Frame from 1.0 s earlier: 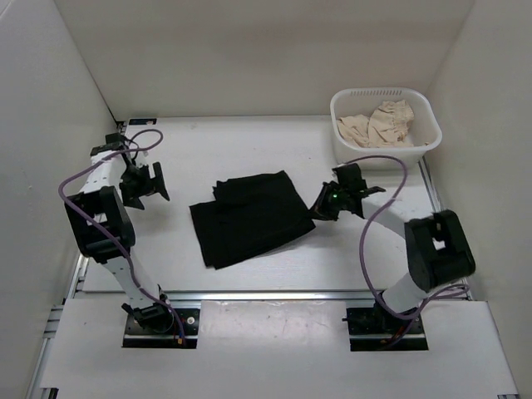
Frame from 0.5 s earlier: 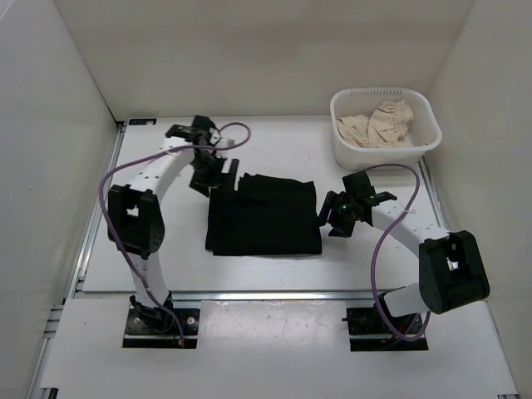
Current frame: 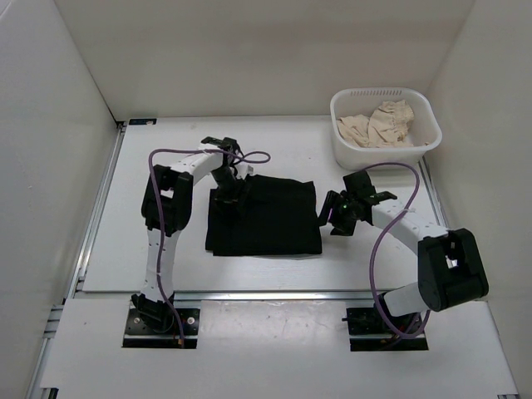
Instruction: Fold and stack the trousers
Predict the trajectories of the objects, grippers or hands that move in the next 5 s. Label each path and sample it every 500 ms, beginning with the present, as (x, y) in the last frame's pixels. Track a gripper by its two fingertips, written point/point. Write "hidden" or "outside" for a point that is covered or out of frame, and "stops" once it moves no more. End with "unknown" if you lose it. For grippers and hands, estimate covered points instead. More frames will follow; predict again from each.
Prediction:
black folded trousers: (263, 217) (264, 218) (260, 213) (238, 210) (236, 204) (236, 194) (235, 188) (236, 176) (240, 170) (240, 177) (257, 188)
robot's left gripper: (228, 218)/(245, 219) (245, 221)/(245, 221) (253, 195)/(253, 195) (197, 202)/(197, 202) (198, 204)/(198, 204) (214, 156)/(214, 156) (190, 171)/(209, 172) (171, 177)/(194, 176) (176, 187)/(196, 184) (199, 200)/(199, 200) (186, 207)/(198, 203)
robot's right gripper: (315, 225)/(330, 232) (313, 226)/(328, 233) (314, 228)/(332, 237) (306, 213)/(326, 222) (290, 211)/(309, 218) (280, 210)/(299, 217) (268, 201)/(285, 213) (273, 167)/(281, 172) (277, 185)/(296, 195) (273, 199)/(273, 199) (303, 217)/(303, 217)

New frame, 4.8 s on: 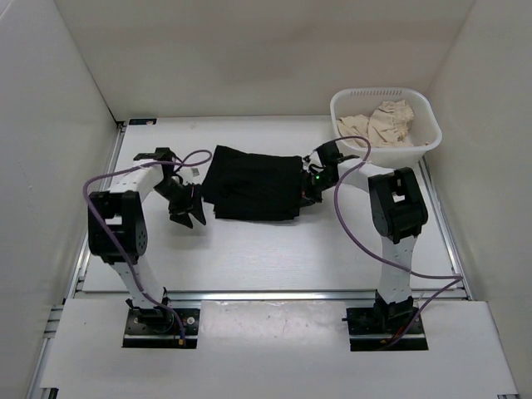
black folded trousers: (254, 184) (263, 196) (271, 206) (271, 204) (269, 200) (270, 204) (270, 205) (271, 206) (266, 204) (250, 212) (242, 215)
robot's left gripper: (193, 226)/(205, 223) (210, 163)/(221, 161) (230, 191)/(243, 190) (238, 181)/(238, 181) (222, 160)/(222, 160) (201, 169)/(221, 172) (223, 225)/(238, 227) (236, 233)/(248, 235) (246, 209)/(246, 209) (205, 247)/(205, 247) (191, 228)/(213, 227)
robot's right gripper: (291, 208)/(291, 208) (312, 222)/(312, 222) (314, 224)/(314, 224) (316, 223)/(316, 223) (314, 220)/(314, 220) (307, 217)/(318, 220) (304, 216)/(316, 221) (305, 217)/(317, 221) (304, 216)/(319, 221) (304, 216)/(319, 221) (300, 215)/(315, 220)

